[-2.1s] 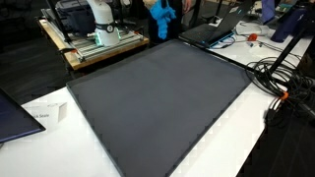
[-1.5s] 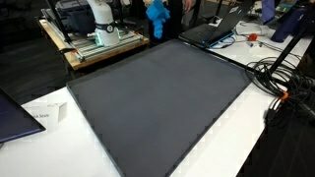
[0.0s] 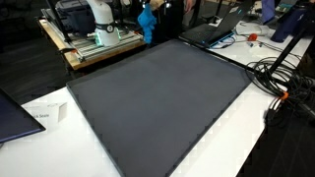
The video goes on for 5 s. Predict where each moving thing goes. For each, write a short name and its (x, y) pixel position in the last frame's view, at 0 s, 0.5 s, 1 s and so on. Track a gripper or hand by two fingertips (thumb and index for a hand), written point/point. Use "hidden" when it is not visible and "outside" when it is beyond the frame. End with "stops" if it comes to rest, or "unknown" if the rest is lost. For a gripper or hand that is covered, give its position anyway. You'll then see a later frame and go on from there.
small rolled blue glove: (148, 34) (154, 43) (161, 59) (161, 71) stops
crumpled blue glove: (147, 18) (151, 18) (160, 17) (167, 18) (168, 33) (167, 64) stops
gripper: (147, 16)/(165, 16) (149, 16)/(169, 16) (161, 12)/(183, 12) (169, 10)/(188, 12) (169, 15)/(184, 20) (170, 18)/(182, 23) (178, 17)/(193, 17) (170, 30)/(187, 29) (165, 38)/(182, 36) (165, 38)/(183, 37) (164, 45)/(182, 44)

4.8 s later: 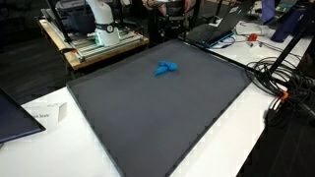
human hand on the left: (161, 7)/(164, 14) outside (149, 3)/(149, 10) outside outside outside outside outside (149, 2)/(150, 9) (151, 2)/(153, 8) outside
human hand on the right: (186, 7)/(186, 12) (185, 4)/(186, 8) outside outside outside outside (181, 3)/(182, 6) outside outside outside outside
gripper: (165, 41)/(183, 41) (162, 49)/(179, 49) (159, 56)/(176, 56) (157, 62)/(173, 62) (154, 69)/(170, 69) (154, 72)/(169, 73) (154, 74)/(170, 75) (157, 73)/(173, 73) (161, 68)/(178, 68) (161, 61)/(177, 62) (158, 55)/(175, 57)

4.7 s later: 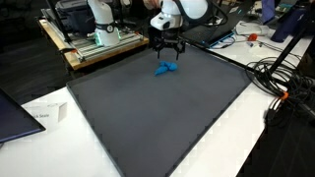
gripper: (159, 58)/(175, 60) (159, 53)/(175, 54) (159, 48)/(175, 50) (162, 47)/(178, 48) (162, 47)/(178, 49) (162, 49)/(177, 51) (163, 53)/(177, 56) (164, 53)/(177, 56) (166, 49)/(179, 53) (168, 53)/(178, 59) (167, 57)/(173, 65)

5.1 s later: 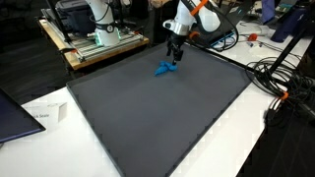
gripper: (168, 56)/(173, 65) (172, 53)/(177, 61) (168, 55)/(173, 63) (157, 57)/(162, 65) (152, 56)/(157, 62) (147, 59)/(150, 65) (148, 60)/(150, 67) (149, 61)/(151, 68) (147, 60)/(148, 67) (141, 48)/(144, 54) (131, 32)/(136, 37)

